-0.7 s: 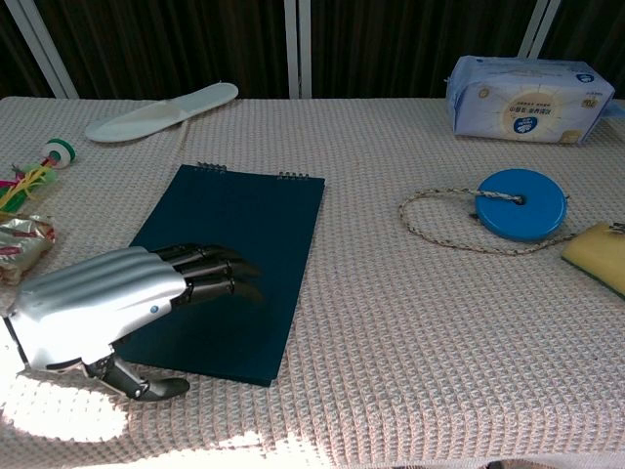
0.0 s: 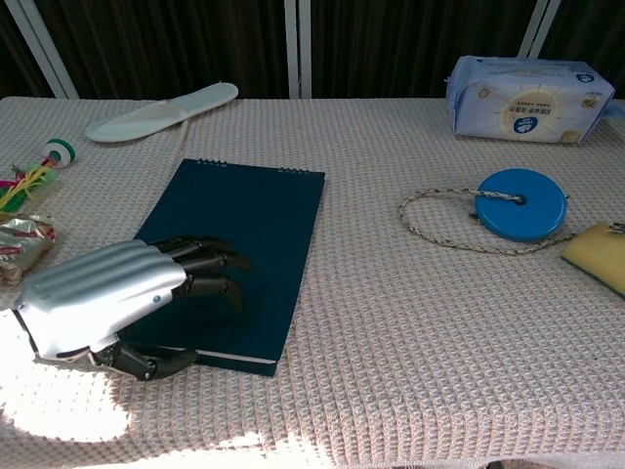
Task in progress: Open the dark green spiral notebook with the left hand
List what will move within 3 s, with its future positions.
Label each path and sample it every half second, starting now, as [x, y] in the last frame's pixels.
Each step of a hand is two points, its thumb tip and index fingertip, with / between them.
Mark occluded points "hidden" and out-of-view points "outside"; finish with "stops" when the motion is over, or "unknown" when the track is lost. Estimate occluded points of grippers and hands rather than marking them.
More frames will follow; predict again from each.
dark green spiral notebook: [219, 259] [215, 250] [197, 273] [184, 283] [181, 274] [205, 269] [210, 273]
left robot hand: [195, 356]/[241, 310] [178, 289]/[214, 247] [143, 268]/[162, 246] [157, 203]/[171, 182] [226, 83]/[232, 54] [312, 74]/[325, 37] [282, 69]/[295, 26]

